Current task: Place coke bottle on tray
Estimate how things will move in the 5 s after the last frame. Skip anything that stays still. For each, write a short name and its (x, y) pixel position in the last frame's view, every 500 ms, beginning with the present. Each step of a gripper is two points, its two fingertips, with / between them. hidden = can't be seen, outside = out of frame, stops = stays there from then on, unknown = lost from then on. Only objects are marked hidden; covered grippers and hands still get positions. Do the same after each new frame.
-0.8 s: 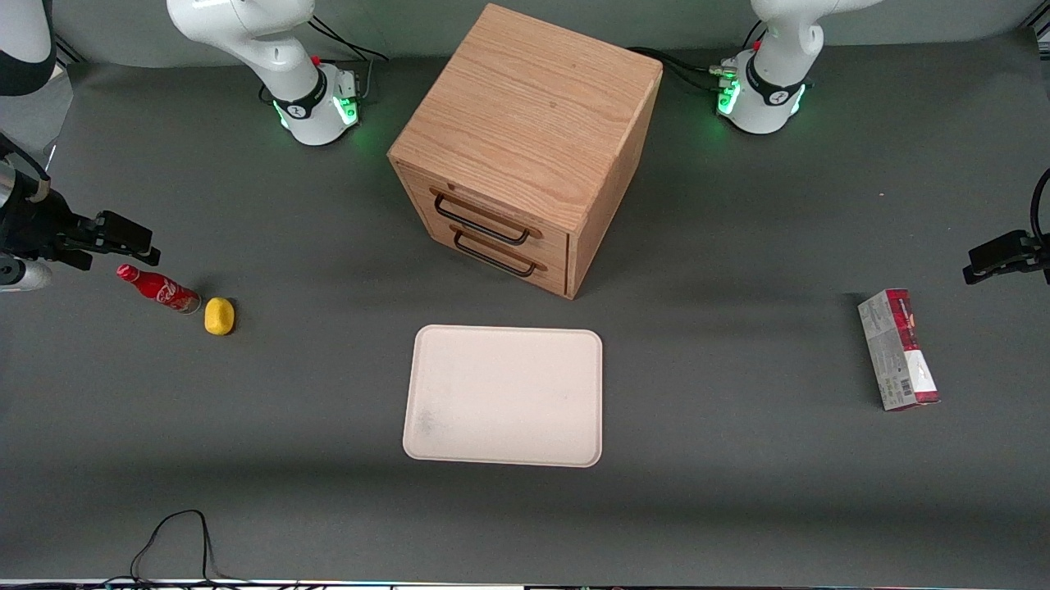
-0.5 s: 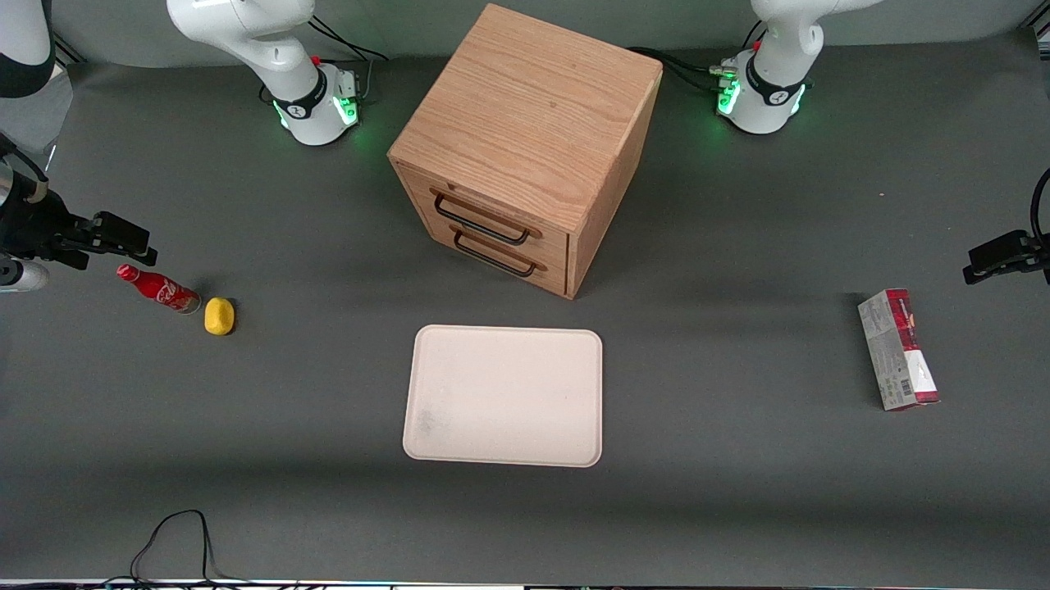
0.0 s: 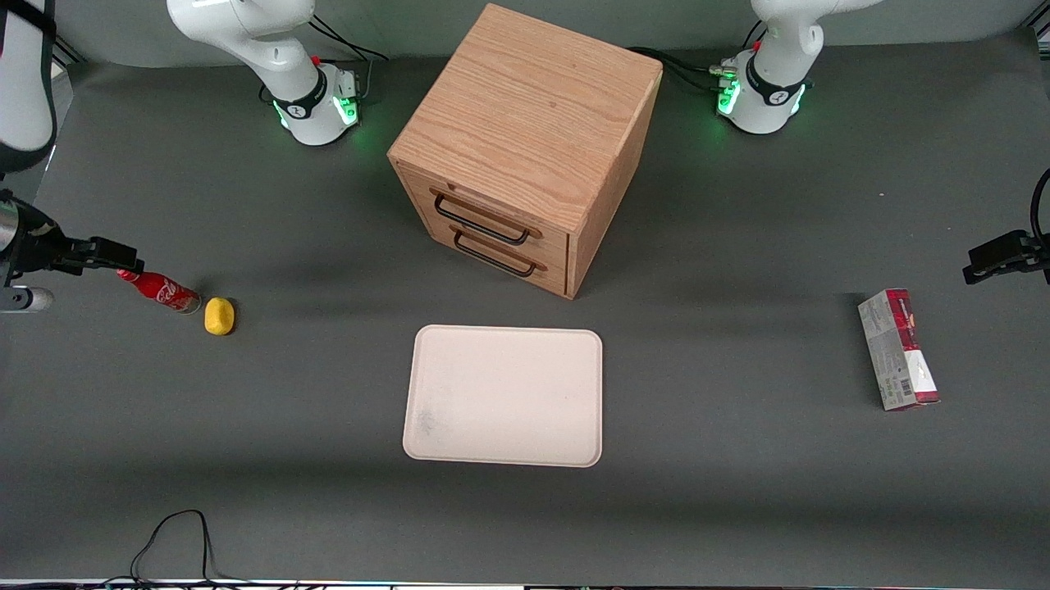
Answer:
red coke bottle: (162, 290) (162, 290) (162, 290) (162, 290) (162, 290) (162, 290) (150, 292) (123, 308) (132, 307) (199, 321) (311, 357)
gripper: (84, 271)/(139, 270) (103, 286)/(150, 284) (120, 282)/(162, 279) (128, 282)/(169, 279) (134, 283)/(167, 280) (139, 283)/(157, 281) (129, 283)/(148, 281) (83, 300)/(105, 298) (74, 302)/(100, 300) (162, 293)/(188, 294) (274, 338)/(299, 338)

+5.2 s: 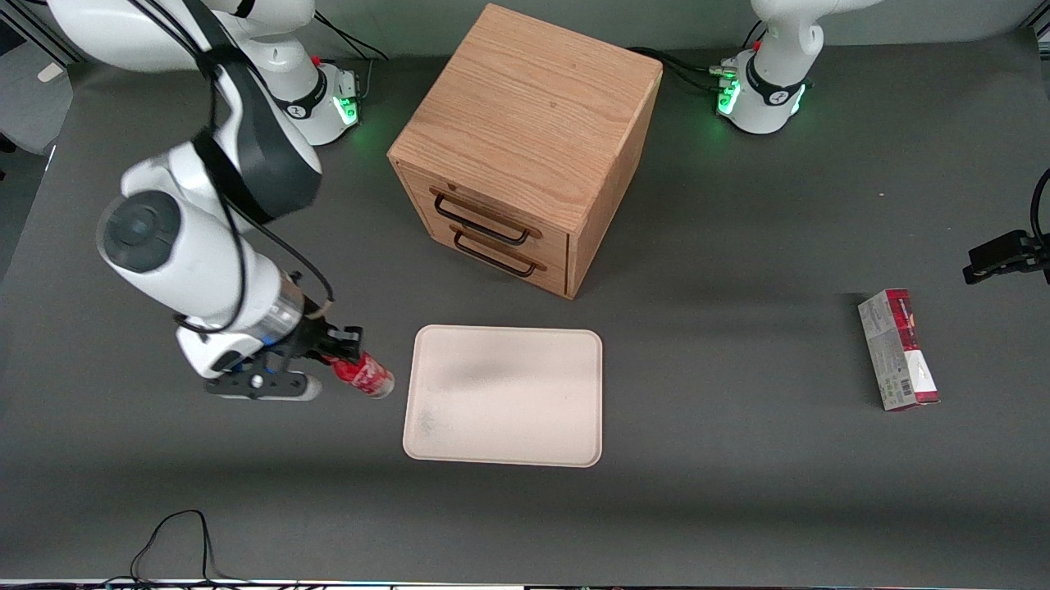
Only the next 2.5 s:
red coke bottle: (363, 374) (394, 393) (425, 411) stops
gripper: (332, 359)/(356, 360) (381, 388)/(403, 387) (402, 402)/(423, 401) (385, 410)/(434, 408) (322, 388)/(376, 384) (165, 306)/(225, 303)

